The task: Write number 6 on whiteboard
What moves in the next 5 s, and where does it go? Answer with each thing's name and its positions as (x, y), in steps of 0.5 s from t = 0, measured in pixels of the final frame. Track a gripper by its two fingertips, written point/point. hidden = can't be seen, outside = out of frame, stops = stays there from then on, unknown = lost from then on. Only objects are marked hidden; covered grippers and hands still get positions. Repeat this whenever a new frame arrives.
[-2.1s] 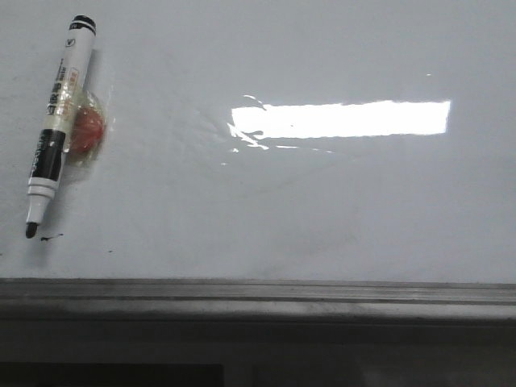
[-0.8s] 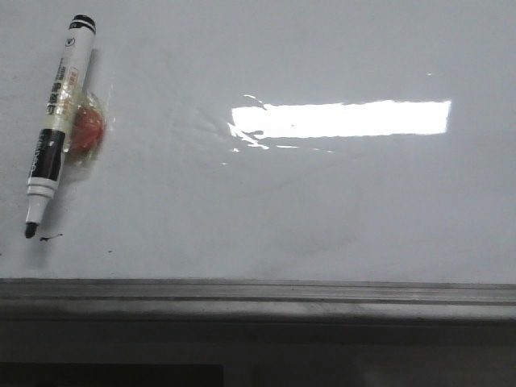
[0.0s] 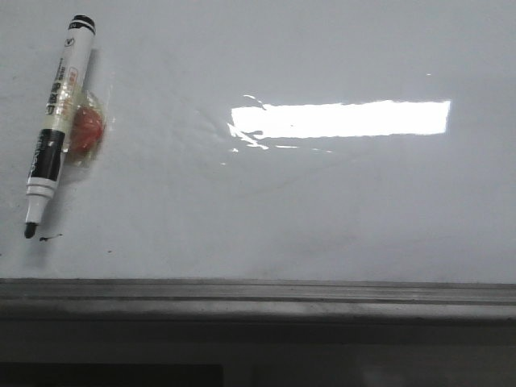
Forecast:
whiteboard marker with taped red magnet: (62, 125) (62, 125) (62, 125) (62, 125) (77, 116) (91, 106) (125, 95) (161, 87) (155, 95) (203, 125) (209, 32)
left gripper: outside outside outside (69, 123)/(36, 133) (76, 144)/(47, 139) (82, 164)/(58, 145) (109, 177)/(86, 143) (143, 179)/(119, 133) (138, 188)/(112, 141) (98, 93)/(67, 42) outside
right gripper: outside outside outside outside outside outside outside (200, 42)/(282, 59) (138, 37)/(198, 49) (188, 72)/(235, 82) outside

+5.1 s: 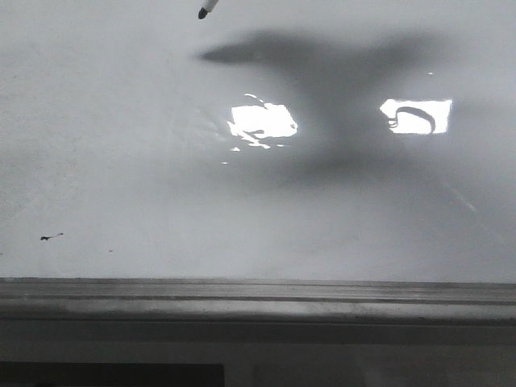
whiteboard marker with taped red magnet: (208, 7) (196, 92) (191, 68) (128, 29) (105, 33) (97, 38) (89, 44) (87, 116) stops
left gripper: outside outside outside outside (108, 140)/(80, 100) (110, 136)/(83, 119) (113, 131)/(87, 137) (110, 194)/(84, 206) (125, 187)/(73, 218) outside outside
right gripper: outside (186, 41)/(224, 49) (193, 27)/(235, 34) outside outside outside (157, 2)/(270, 23) (164, 8)/(271, 26) (164, 7)/(271, 25) outside outside

